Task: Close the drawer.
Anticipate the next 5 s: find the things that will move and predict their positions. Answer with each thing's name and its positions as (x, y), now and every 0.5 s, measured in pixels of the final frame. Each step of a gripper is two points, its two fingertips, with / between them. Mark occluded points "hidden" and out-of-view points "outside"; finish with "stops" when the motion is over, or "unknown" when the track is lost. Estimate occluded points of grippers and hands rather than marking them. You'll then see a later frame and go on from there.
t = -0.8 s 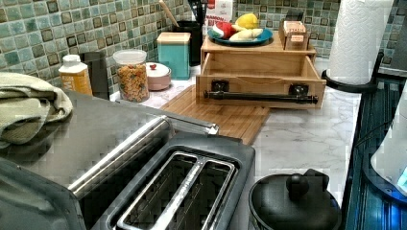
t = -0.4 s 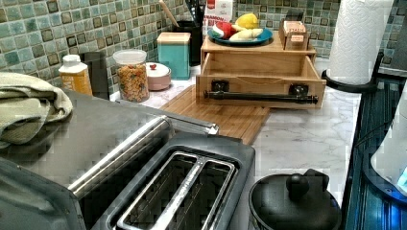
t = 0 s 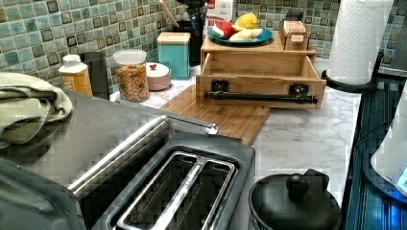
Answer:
black robot gripper: (196, 30)/(194, 27) (203, 57)/(201, 54) (209, 85)/(207, 81) (217, 96)/(216, 92) (229, 101)/(228, 97) (234, 101)/(234, 98) (233, 97)/(233, 93) (234, 95)/(234, 91) (254, 102)/(253, 98) (248, 106)/(249, 102) (246, 105)/(246, 101)

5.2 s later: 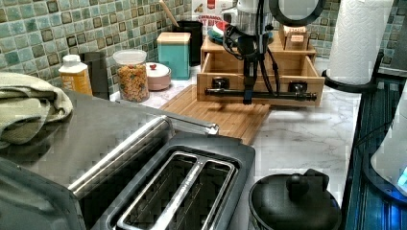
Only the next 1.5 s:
wooden drawer with black handle: (259, 79) (258, 72) (257, 64) (257, 64)
black robot gripper: (247, 104)/(247, 100) (247, 92)/(247, 88) (247, 77)/(247, 74) (247, 77)/(247, 74)

